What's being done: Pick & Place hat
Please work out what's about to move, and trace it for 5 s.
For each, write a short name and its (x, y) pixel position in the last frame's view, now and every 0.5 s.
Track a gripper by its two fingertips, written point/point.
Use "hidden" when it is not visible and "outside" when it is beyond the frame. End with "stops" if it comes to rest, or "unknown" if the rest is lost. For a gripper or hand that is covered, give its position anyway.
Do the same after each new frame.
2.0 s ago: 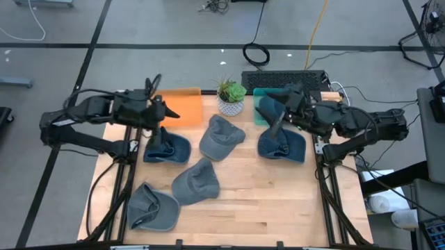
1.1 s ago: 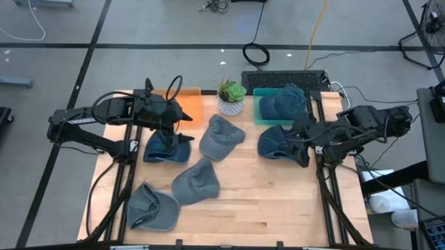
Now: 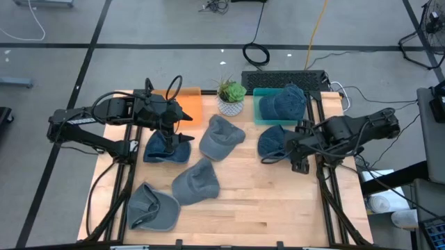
dark blue baseball cap: (282, 144) (282, 144) (282, 144) (282, 144) (282, 145) (282, 145) (279, 148) (272, 150) (255, 134) (236, 131) (236, 140)
robot's left gripper: (193, 120)/(194, 138) (192, 121)/(194, 139) (191, 121)/(194, 139) (191, 121)/(194, 139) (191, 118)/(194, 136) (190, 119)/(193, 137) (191, 119)/(192, 138) (191, 118)/(191, 138) (188, 113)/(189, 133) (185, 113)/(184, 133) (187, 113)/(182, 132)
robot's right gripper: (290, 157)/(293, 141) (293, 159)/(297, 144) (294, 164)/(297, 149) (288, 170)/(291, 156) (289, 166)/(294, 154) (292, 164)/(294, 157) (294, 162)/(294, 162) (288, 164)/(288, 164) (269, 151)/(269, 151) (255, 150)/(255, 150) (257, 159)/(257, 159)

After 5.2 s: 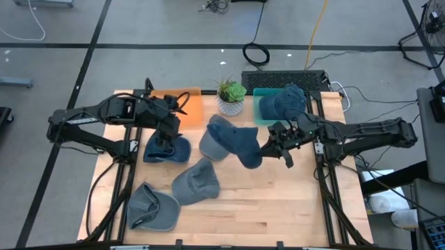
dark blue baseball cap: (236, 144) (226, 141) (216, 137) (213, 125) (212, 111) (213, 115) (217, 111) (213, 110) (207, 110) (200, 110) (195, 114)
robot's left gripper: (187, 115)/(183, 135) (185, 108)/(183, 131) (181, 106)/(180, 129) (181, 106)/(178, 129) (189, 105)/(183, 128) (204, 109)/(195, 128) (207, 122)/(194, 137) (204, 122)/(196, 131) (199, 127)/(199, 127) (179, 125)/(179, 125) (160, 124)/(160, 125)
robot's right gripper: (255, 153)/(255, 153) (245, 145)/(245, 145) (237, 150)/(237, 150) (233, 135)/(233, 135) (231, 126)/(231, 126) (233, 131)/(233, 131) (234, 128)/(234, 128) (234, 128)/(234, 128) (231, 123)/(230, 121) (238, 136)/(227, 126) (244, 146)/(230, 136)

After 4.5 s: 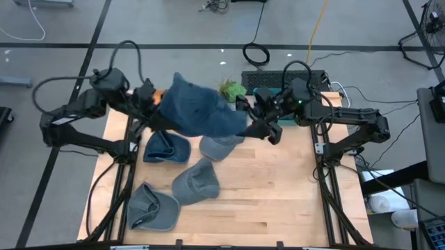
dark blue baseball cap: (200, 110) (195, 114) (190, 118) (187, 122) (190, 123) (193, 124) (197, 126) (228, 134) (259, 130) (269, 132) (271, 137)
robot's left gripper: (179, 125)/(179, 125) (160, 124)/(160, 125) (155, 136)/(155, 136) (168, 135)/(168, 136) (174, 135)/(174, 136) (173, 137)/(173, 137) (174, 135)/(173, 137) (175, 123)/(172, 132) (176, 109)/(175, 124) (175, 103)/(176, 117) (174, 101)/(176, 115)
robot's right gripper: (238, 136)/(227, 126) (244, 146)/(230, 136) (228, 125)/(221, 112) (221, 124)/(219, 111) (222, 133)/(220, 121) (224, 135)/(222, 127) (226, 136)/(226, 135) (243, 133)/(243, 133) (268, 125)/(268, 125) (273, 128)/(273, 127) (273, 135)/(273, 135)

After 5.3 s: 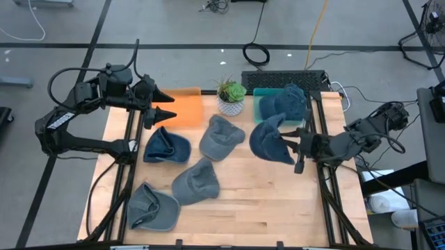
dark blue baseball cap: (270, 140) (279, 117) (290, 92) (285, 88) (278, 93) (273, 100) (276, 103) (280, 103) stops
robot's left gripper: (174, 101)/(176, 115) (174, 101)/(176, 115) (174, 101)/(176, 115) (176, 98)/(177, 113) (175, 94)/(178, 109) stops
robot's right gripper: (273, 136)/(274, 135) (278, 111)/(278, 111) (288, 83)/(288, 83) (283, 77)/(283, 77) (275, 80)/(275, 80) (269, 87)/(269, 87) (277, 93)/(277, 93) (284, 92)/(284, 92) (294, 100)/(294, 100) (290, 99)/(298, 93) (294, 91)/(306, 85)

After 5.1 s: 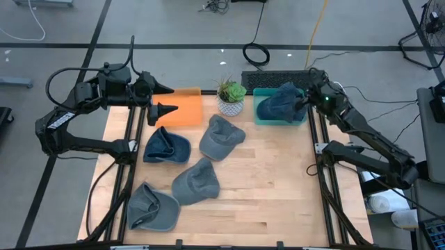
robot's left gripper: (174, 92)/(178, 107) (174, 91)/(178, 106) (174, 91)/(178, 106) (174, 91)/(178, 106) (174, 90)/(178, 106) (179, 101)/(179, 121) (173, 124)/(173, 145) (163, 142)/(163, 162) (164, 147)/(163, 165) (166, 148)/(166, 165) (170, 153)/(170, 169)
robot's right gripper: (294, 89)/(306, 83) (289, 80)/(301, 73) (278, 86)/(287, 77) (260, 88)/(266, 76) (230, 102)/(234, 86) (217, 115)/(220, 99) (217, 121)/(220, 105) (218, 125)/(220, 108) (218, 134)/(219, 116) stops

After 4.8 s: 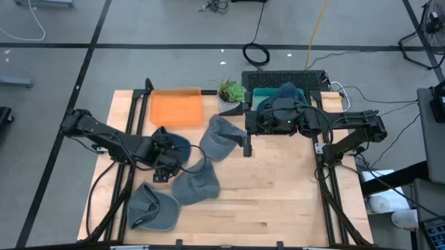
dark blue baseball cap: (167, 147) (167, 148) (167, 148) (169, 147) (175, 142) (181, 137) (190, 118) (192, 96) (188, 78) (197, 73) (213, 72)
robot's left gripper: (168, 151)/(168, 168) (171, 153)/(170, 168) (173, 156)/(173, 166) (173, 163)/(173, 164) (183, 154)/(183, 154) (189, 142)/(189, 142) (194, 118)/(195, 118) (185, 103)/(185, 103) (162, 94)/(162, 94) (164, 101)/(164, 102) (187, 97)/(187, 97)
robot's right gripper: (218, 134)/(219, 116) (218, 134)/(219, 116) (218, 133)/(219, 116) (218, 133)/(219, 117) (224, 115)/(228, 99) (225, 115)/(229, 100) (228, 105)/(232, 93) (231, 103)/(237, 86) (233, 103)/(237, 87) (240, 94)/(237, 77) (243, 97)/(237, 78)

